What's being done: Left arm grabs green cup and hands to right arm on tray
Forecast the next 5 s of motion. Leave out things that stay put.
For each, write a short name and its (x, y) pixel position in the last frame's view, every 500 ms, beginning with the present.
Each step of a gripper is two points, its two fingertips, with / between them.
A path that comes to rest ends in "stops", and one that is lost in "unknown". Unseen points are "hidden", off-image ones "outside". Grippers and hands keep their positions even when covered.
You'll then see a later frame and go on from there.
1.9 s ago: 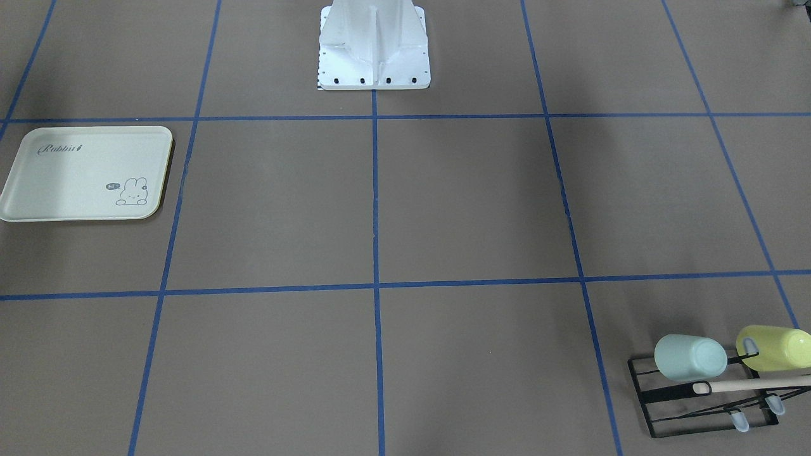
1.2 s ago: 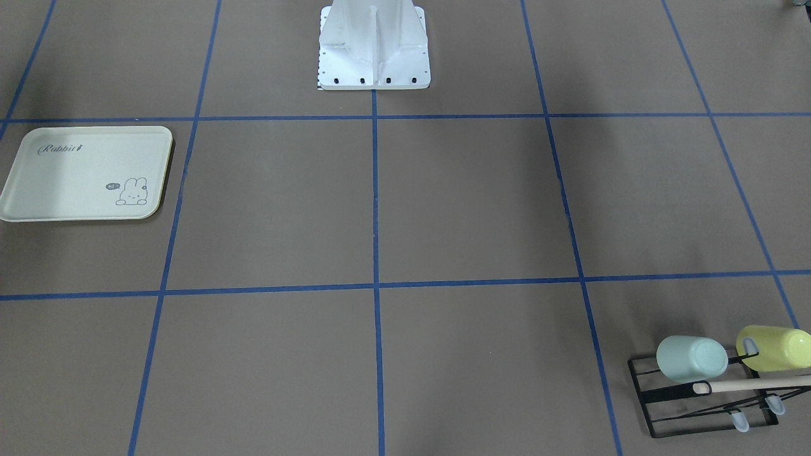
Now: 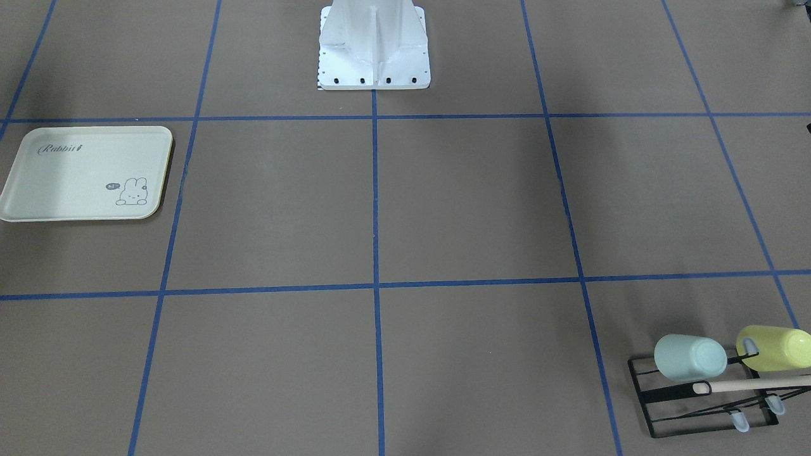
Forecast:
pale green cup: (691, 357) (691, 357) (691, 357) (691, 357) (691, 357) (691, 357) (691, 357) (691, 357) (692, 358) (698, 354) (714, 331)
robot's left gripper: outside/(810, 131) outside/(805, 136) (810, 171)/(765, 168) (759, 231)/(705, 232) (738, 288)/(682, 288) (724, 317)/(669, 316) (723, 335)/(668, 335) (726, 351)/(672, 353) (730, 354)/(676, 357) (720, 356)/(682, 358) (743, 356)/(703, 359)

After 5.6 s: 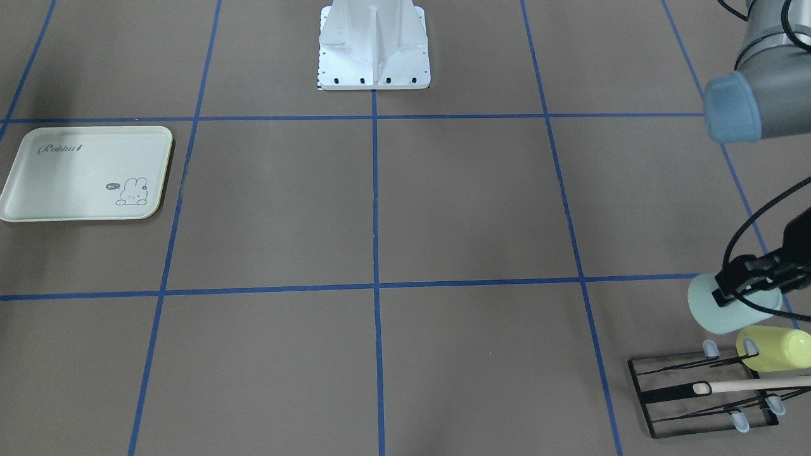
pale green cup: (734, 303) (604, 231) (501, 173) (449, 140) (397, 107) (360, 77) (352, 54) (344, 31) (333, 24) (321, 19) (316, 23)
robot's left gripper: (765, 297)/(722, 302) (669, 215)/(633, 224) (496, 156)/(468, 164) (426, 121)/(400, 123) (377, 94)/(360, 91) (381, 77)/(377, 78) (373, 58)/(372, 63) (359, 30)/(358, 35) (346, 18)/(344, 24) (336, 15)/(333, 20) (330, 19)/(327, 26)
robot's right gripper: outside outside (29, 204)/outside (108, 185)/(72, 207) (161, 138)/(140, 165) (209, 90)/(205, 125) (269, 51)/(275, 90) (294, 46)/(301, 84) (299, 38)/(307, 76) (303, 29)/(311, 62) (306, 28)/(311, 49)

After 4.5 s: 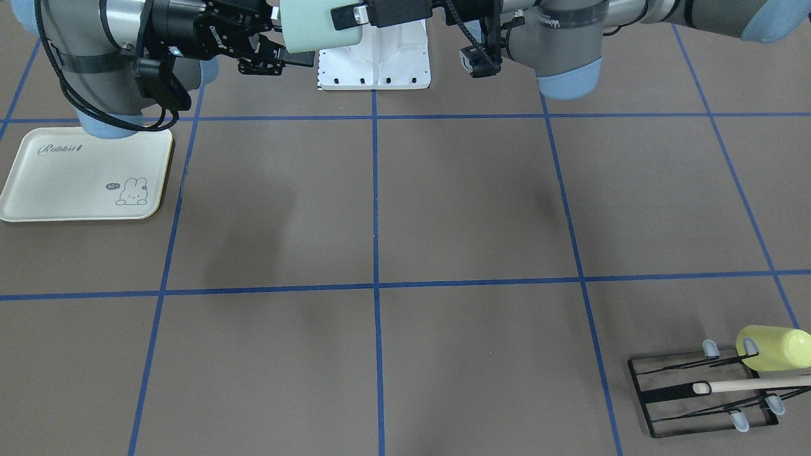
pale green cup: (321, 19) (316, 24) (310, 27) (304, 30) (274, 69) (206, 142) (122, 183) (100, 177) (79, 170) (65, 163) (71, 159)
robot's left gripper: (335, 15)/(333, 21) (329, 19)/(327, 26) (329, 22)/(326, 30) (354, 18)/(354, 26) (439, 65)/(437, 64) (534, 126)/(519, 130) (603, 171)/(584, 183) (627, 190)/(608, 206) stops
robot's right gripper: (303, 29)/(311, 61) (306, 28)/(311, 48) (308, 36)/(309, 40) (305, 38)/(306, 40) (277, 85)/(278, 86) (202, 161)/(201, 162) (113, 193)/(111, 193) (75, 190)/(74, 190) (47, 176)/(45, 176) (54, 169)/(52, 169) (61, 166)/(59, 166)

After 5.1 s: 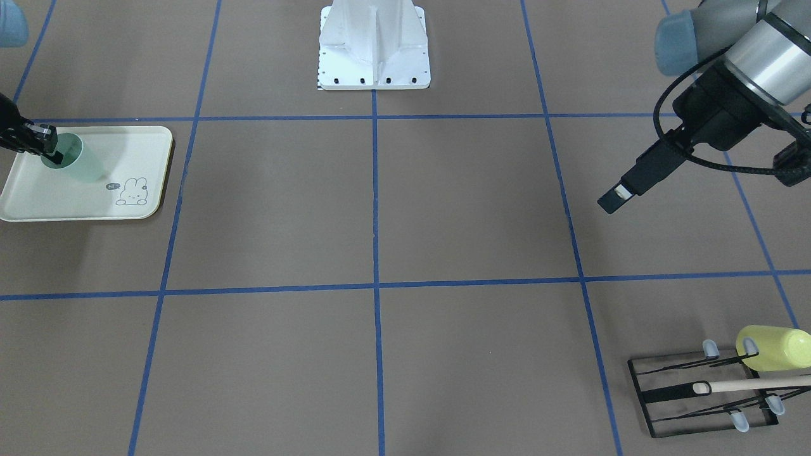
robot's left gripper: (625, 189)/(606, 207) (624, 189)/(605, 206) (651, 193)/(631, 208) (767, 205)/(737, 211) outside outside outside outside stops
robot's right gripper: (62, 165)/(60, 165) (61, 163)/(58, 163) (60, 159)/(26, 160) (1, 159)/outside outside outside outside outside stops

